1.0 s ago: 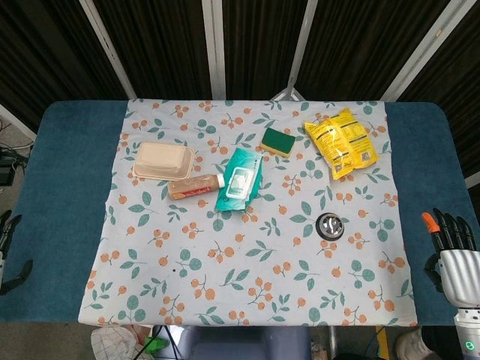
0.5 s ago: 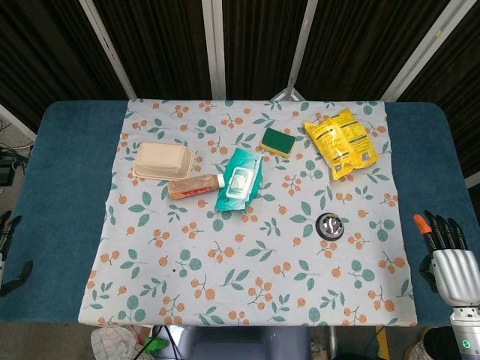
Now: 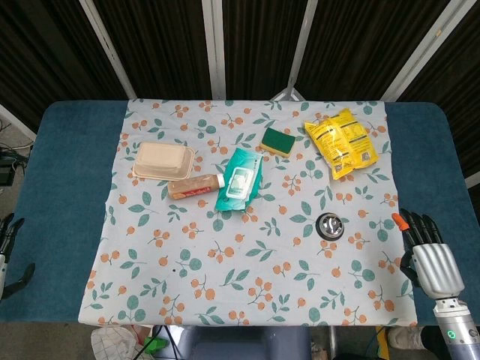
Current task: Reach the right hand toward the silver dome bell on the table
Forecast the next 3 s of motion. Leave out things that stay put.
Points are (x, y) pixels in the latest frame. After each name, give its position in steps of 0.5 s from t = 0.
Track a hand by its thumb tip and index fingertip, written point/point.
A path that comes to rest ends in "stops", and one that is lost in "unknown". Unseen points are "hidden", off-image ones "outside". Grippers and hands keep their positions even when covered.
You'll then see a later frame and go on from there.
right robot hand: (409, 252)/(395, 215) (372, 230)/(355, 199) (343, 224)/(329, 195) (326, 221)/(314, 197) (318, 221)/(305, 200) (319, 221)/(305, 196) (330, 222)/(314, 191)

